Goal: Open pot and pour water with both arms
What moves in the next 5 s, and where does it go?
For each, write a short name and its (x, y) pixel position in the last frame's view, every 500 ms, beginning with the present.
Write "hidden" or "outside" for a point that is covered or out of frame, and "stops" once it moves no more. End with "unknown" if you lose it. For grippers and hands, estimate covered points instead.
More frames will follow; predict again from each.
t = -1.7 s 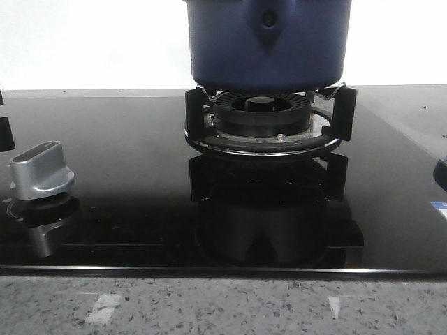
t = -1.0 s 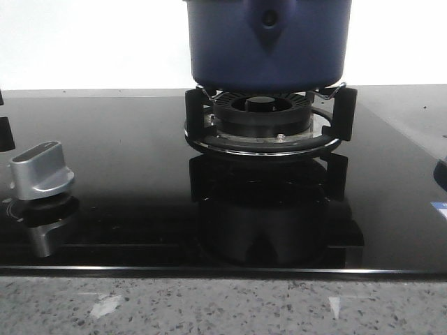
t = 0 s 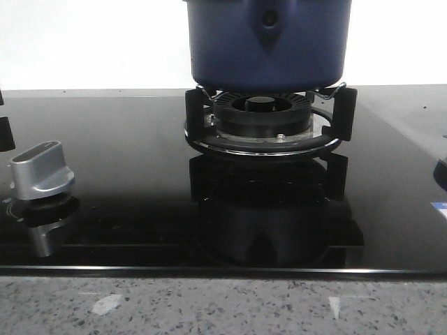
light blue cup: hidden hidden hidden hidden (446, 79) (437, 30) hidden hidden hidden hidden hidden

